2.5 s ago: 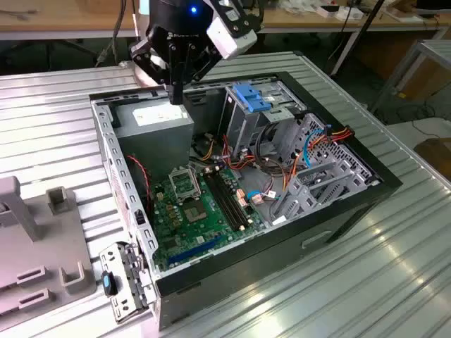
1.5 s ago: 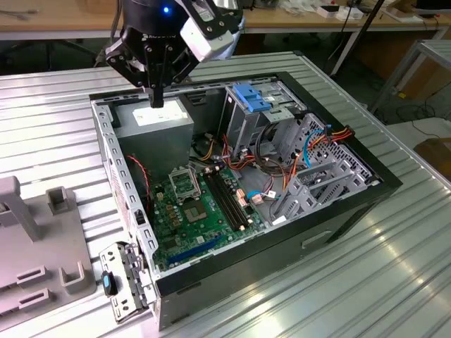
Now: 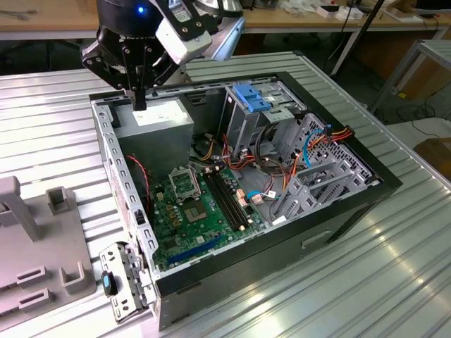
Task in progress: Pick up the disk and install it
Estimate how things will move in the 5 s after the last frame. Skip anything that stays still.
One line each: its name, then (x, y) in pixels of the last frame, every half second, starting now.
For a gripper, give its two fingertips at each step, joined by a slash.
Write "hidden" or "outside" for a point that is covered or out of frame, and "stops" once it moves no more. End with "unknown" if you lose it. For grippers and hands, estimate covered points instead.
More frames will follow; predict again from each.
gripper: (142, 107)/(142, 108) (136, 108)/(136, 109) (130, 109)/(129, 110) (124, 110)/(124, 111) (118, 111)/(118, 112) (111, 113)/(111, 113) (105, 114)/(104, 114) (98, 115)/(97, 115) (92, 116)/(92, 116) (87, 117)/(86, 117) (79, 118)/(78, 118)

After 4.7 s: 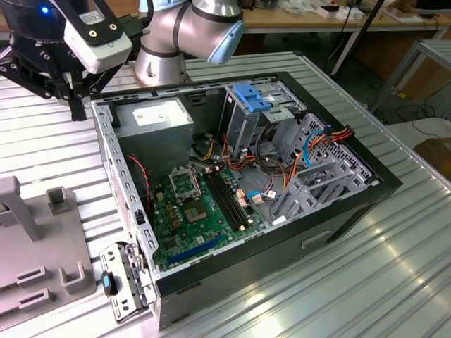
gripper: (83, 117)/(82, 118) (76, 119)/(75, 119) (65, 120)/(65, 120) (55, 122)/(54, 122) (35, 125)/(35, 126) (16, 127)/(15, 127) outside outside outside outside outside

